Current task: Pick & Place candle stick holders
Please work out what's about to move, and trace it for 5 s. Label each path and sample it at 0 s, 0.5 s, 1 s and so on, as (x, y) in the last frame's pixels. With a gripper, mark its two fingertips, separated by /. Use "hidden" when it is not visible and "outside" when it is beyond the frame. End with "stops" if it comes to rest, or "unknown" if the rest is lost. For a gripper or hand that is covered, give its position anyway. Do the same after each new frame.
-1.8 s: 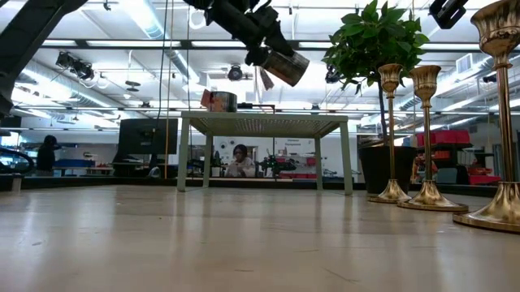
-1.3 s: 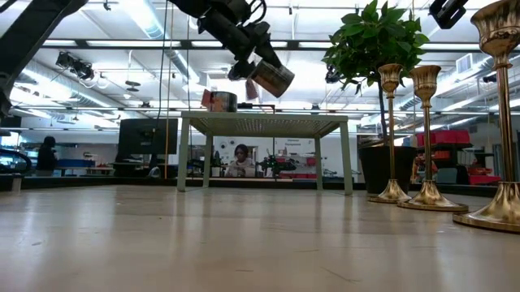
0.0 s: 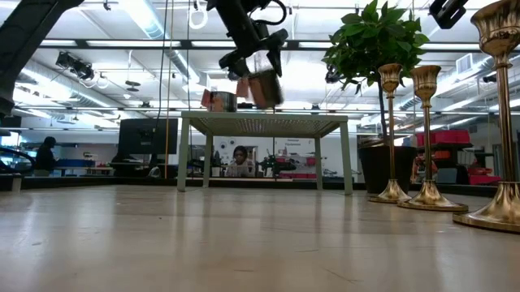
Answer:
copper and glass candle holder: (263, 83) (264, 90) (265, 97) stops
robot's left gripper: (256, 84)/(280, 75) (259, 82)/(283, 72) (268, 78)/(289, 69) (284, 73)/(291, 61) (283, 51)/(284, 28) (266, 34)/(267, 17) (241, 42)/(247, 43) (234, 32)/(249, 26) (235, 38)/(251, 33) (239, 36)/(257, 28) (242, 36)/(259, 24)

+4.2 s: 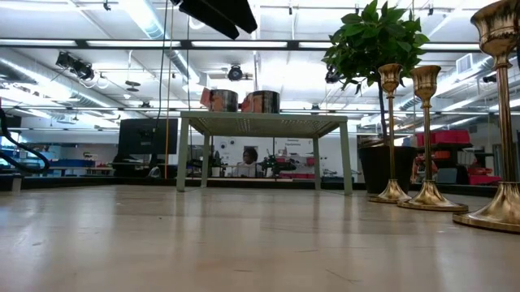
robot's left gripper: (237, 37)/(253, 31) (240, 35)/(258, 26) (243, 36)/(259, 24) (243, 36)/(259, 22) (244, 36)/(257, 22) (244, 36)/(257, 23) (244, 36)/(258, 22) (245, 35)/(259, 21) (246, 34)/(261, 19) (250, 32)/(266, 15) (257, 27)/(274, 1)

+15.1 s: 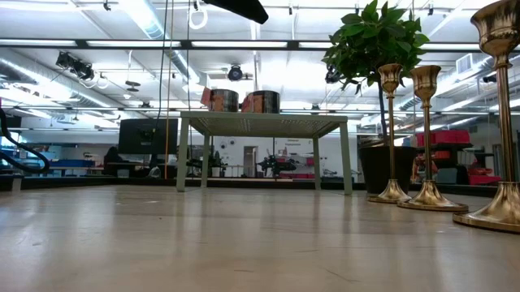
copper and glass candle holder: hidden hidden hidden hidden hidden hidden hidden (449, 2) hidden hidden (312, 36)
robot's left gripper: (265, 20)/outside (265, 20)/outside (265, 20)/outside (265, 20)/outside (265, 20)/outside (265, 20)/outside (265, 20)/outside (265, 20)/outside (258, 28)/(260, 10) (266, 15)/outside (265, 23)/outside
robot's right gripper: outside outside outside outside outside outside outside outside outside outside (295, 17)/(329, 22)

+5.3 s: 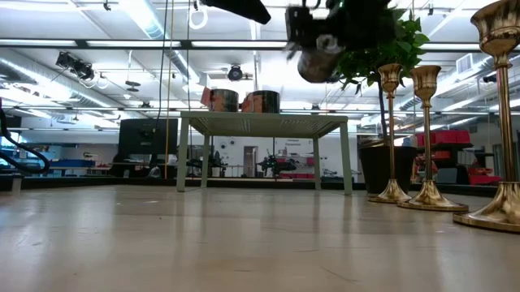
copper and glass candle holder: (321, 59) (323, 79) (308, 91) (304, 100) stops
robot's left gripper: (268, 20)/outside (273, 14)/outside (273, 14)/outside (274, 13)/outside (274, 13)/outside (274, 13)/outside (274, 13)/outside (274, 13)/outside (274, 13)/outside (274, 13)/outside (281, 5)/outside
robot's right gripper: (303, 44)/(336, 45) (307, 66)/(338, 63) (287, 78)/(316, 74) (287, 89)/(314, 87) (288, 98)/(314, 96) stops

